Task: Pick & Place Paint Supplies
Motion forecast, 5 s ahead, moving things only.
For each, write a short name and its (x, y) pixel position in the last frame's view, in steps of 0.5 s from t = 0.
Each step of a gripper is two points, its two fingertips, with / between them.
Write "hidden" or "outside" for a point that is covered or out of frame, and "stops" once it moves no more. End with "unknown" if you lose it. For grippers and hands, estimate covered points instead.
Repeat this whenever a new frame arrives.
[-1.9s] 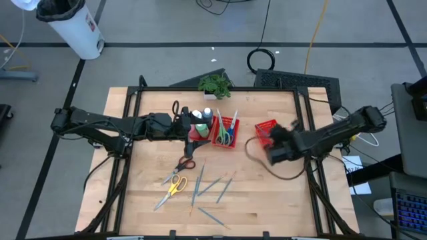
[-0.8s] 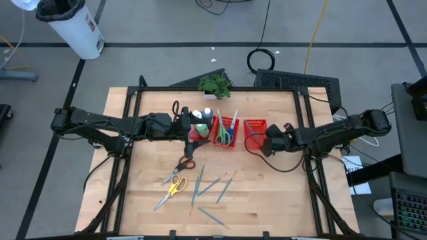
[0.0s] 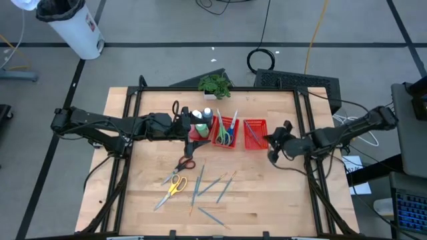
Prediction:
red and black scissors: (181, 168) (181, 168) (181, 168) (181, 168) (181, 168) (184, 167) (192, 165) (200, 163) (208, 153) (218, 136) (227, 120)
robot's left gripper: (209, 122)/(211, 141) (210, 121)/(213, 138) (190, 138)/(195, 153) (177, 144)/(185, 156) (179, 146)/(186, 158) (180, 152)/(183, 158) (181, 155)/(182, 156) (190, 148)/(190, 148) (221, 130)/(221, 130) (233, 109)/(234, 110) (225, 109)/(226, 110)
robot's right gripper: (263, 136)/(263, 136) (253, 148)/(253, 148) (255, 144)/(255, 144) stops

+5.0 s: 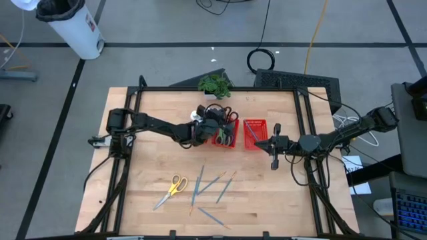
yellow scissors: (173, 189) (173, 189) (173, 189) (173, 189) (173, 189) (173, 189) (189, 165) (205, 140) (219, 120) (225, 121) (229, 127)
robot's left gripper: (225, 109)/(226, 110) (223, 109)/(226, 112) (215, 117)/(222, 127) (187, 165)/(191, 176) (184, 183)/(189, 192) (183, 184)/(188, 191) (182, 184)/(183, 185) (218, 158)/(219, 159) (229, 121)/(229, 121) (234, 121)/(235, 122) (232, 121)/(235, 123)

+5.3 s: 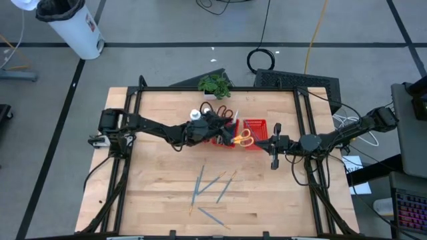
red and black scissors: (224, 118) (223, 118) (223, 118) (223, 118) (223, 118) (223, 122) (222, 126) (222, 127) stops
robot's left gripper: (232, 120)/(237, 124) (237, 132)/(240, 141) (234, 145)/(236, 155) stops
robot's right gripper: (255, 142)/(255, 142) (254, 143)/(255, 141) (253, 151)/(255, 140) (250, 151)/(252, 145) (246, 148)/(247, 145) (245, 144)/(245, 143) (245, 132)/(245, 132) (243, 132)/(243, 131) (239, 129)/(240, 124) (234, 125)/(236, 118) (227, 124)/(229, 119)

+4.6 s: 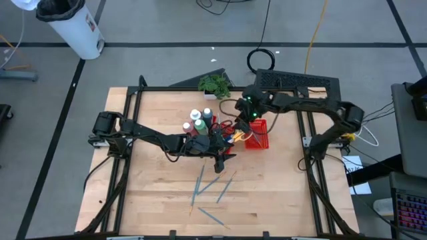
red and black scissors: (223, 130) (223, 130) (223, 130) (223, 130) (222, 130) (221, 129) (221, 129) (222, 129) (229, 129) (234, 128) (227, 125)
yellow scissors: (238, 137) (238, 136) (238, 136) (238, 136) (239, 135) (242, 134) (246, 133) (251, 131) stops
robot's right gripper: (232, 126)/(234, 120) (227, 126)/(229, 121) (226, 124)/(227, 121) (225, 121)/(225, 121) (221, 124)/(221, 117) (222, 124)/(223, 118) (222, 121)/(222, 120) (222, 121)/(222, 121) (231, 113)/(231, 112) (234, 115)/(234, 114) (227, 112)/(226, 112)

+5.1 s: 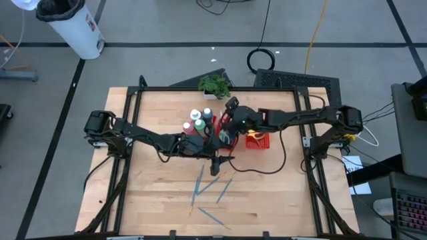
red plastic basket: (257, 135) (257, 135) (257, 135) (257, 135) (257, 135) (257, 135) (257, 135) (257, 134) (259, 132) (262, 130) (264, 129)
robot's right gripper: (226, 110)/(226, 110) (227, 108)/(227, 108) (225, 112)/(225, 111) (224, 108)/(224, 107) (224, 107)/(224, 107) (223, 112)/(222, 110) (230, 111)/(230, 105) (247, 132)/(247, 125) (241, 139)/(241, 130) (241, 131)/(241, 130) (241, 121)/(241, 121)

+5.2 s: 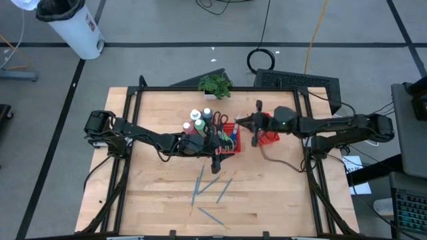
robot's left gripper: (232, 144)/(234, 154) (233, 144)/(235, 154) (233, 144)/(234, 154) (232, 144)/(234, 154) (232, 144)/(234, 154) (232, 144)/(234, 154) (232, 145)/(234, 155) (222, 156)/(223, 166) (217, 168)/(220, 177) stops
robot's right gripper: (236, 120)/(236, 120) (221, 126)/(221, 126) (218, 132)/(218, 132) (218, 128)/(219, 124) (230, 120)/(232, 113) (274, 118)/(278, 115) (272, 132)/(272, 132) (271, 130)/(271, 129) (267, 120)/(267, 120) (260, 124)/(260, 124) (260, 125)/(260, 125)

